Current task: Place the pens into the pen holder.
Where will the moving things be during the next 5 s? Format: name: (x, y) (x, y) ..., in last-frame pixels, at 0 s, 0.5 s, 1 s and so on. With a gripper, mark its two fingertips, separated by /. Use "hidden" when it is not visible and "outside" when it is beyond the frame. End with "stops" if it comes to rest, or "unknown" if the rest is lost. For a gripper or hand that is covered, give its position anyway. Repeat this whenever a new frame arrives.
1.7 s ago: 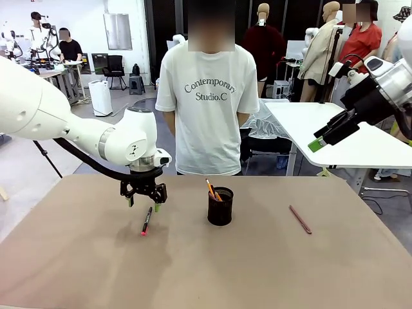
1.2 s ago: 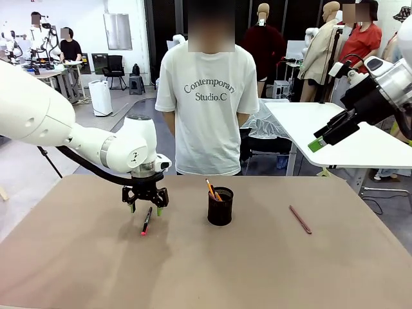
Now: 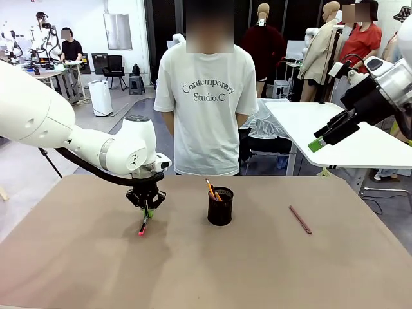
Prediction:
black and pink marker: (145, 221) (157, 204) (169, 188) (173, 184) (175, 183) (177, 182) (191, 170) (211, 155) (220, 159) (222, 168) (224, 172)
robot's left gripper: (150, 216)/(147, 215) (158, 204)/(155, 204) (174, 184)/(172, 184) (182, 173)/(180, 173) (182, 173)/(180, 173) (184, 173)/(182, 173) (196, 164)/(195, 164) (213, 136)/(212, 136) (223, 151)/(223, 150) (223, 159)/(223, 158) (225, 164)/(224, 163)

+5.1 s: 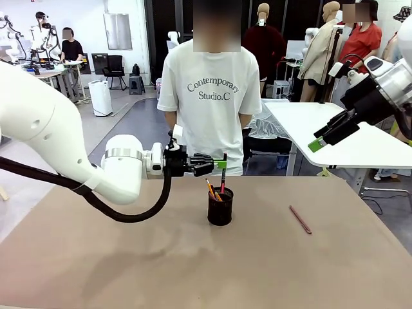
black and pink marker: (224, 173) (216, 201) stops
robot's left gripper: (226, 165)/(225, 163) (229, 167)/(227, 160) (220, 169)/(217, 155) (218, 169)/(215, 154) (217, 170)/(215, 155) (183, 158)/(187, 143) (141, 136)/(147, 122) (124, 129)/(129, 116) stops

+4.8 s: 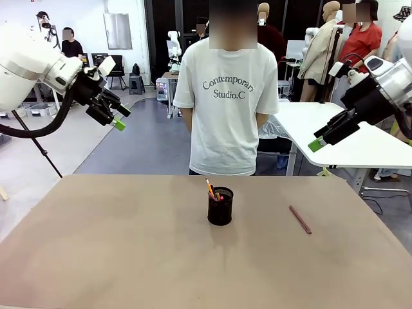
robot's right gripper: (316, 138)/(311, 148) (314, 156)/(302, 164) (314, 173)/(296, 182) (318, 178)/(298, 189) (316, 183)/(295, 191) (312, 197)/(291, 203) (312, 207)/(290, 212) (312, 208)/(289, 212) (311, 208)/(288, 213) (304, 210)/(287, 213) (298, 211)/(291, 212)

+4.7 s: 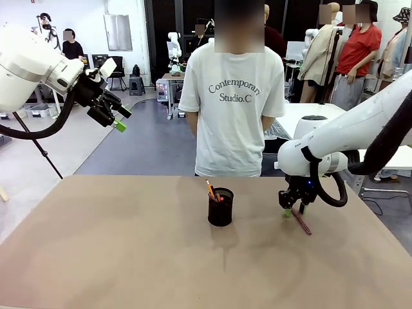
dusty pink pen: (300, 220) (301, 220) (290, 205) (279, 180) (267, 152) (254, 142) (243, 145) (233, 148) (224, 164) (220, 181) (218, 196)
robot's right gripper: (302, 210)/(288, 213) (296, 211)/(293, 212) (287, 203)/(285, 203) (271, 169)/(270, 169) (262, 137)/(261, 138) (260, 121)/(260, 121) (258, 121)/(258, 122) (231, 133)/(231, 134) (217, 157)/(217, 158) (220, 165)/(219, 166) (222, 162)/(221, 168)

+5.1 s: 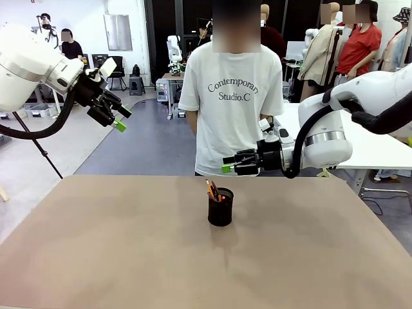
robot's right gripper: (223, 161)/(221, 168) (227, 160)/(227, 171) (228, 160)/(228, 170) (235, 158)/(236, 169) (271, 141)/(274, 153) (288, 125)/(291, 137) (292, 118)/(296, 128) stops

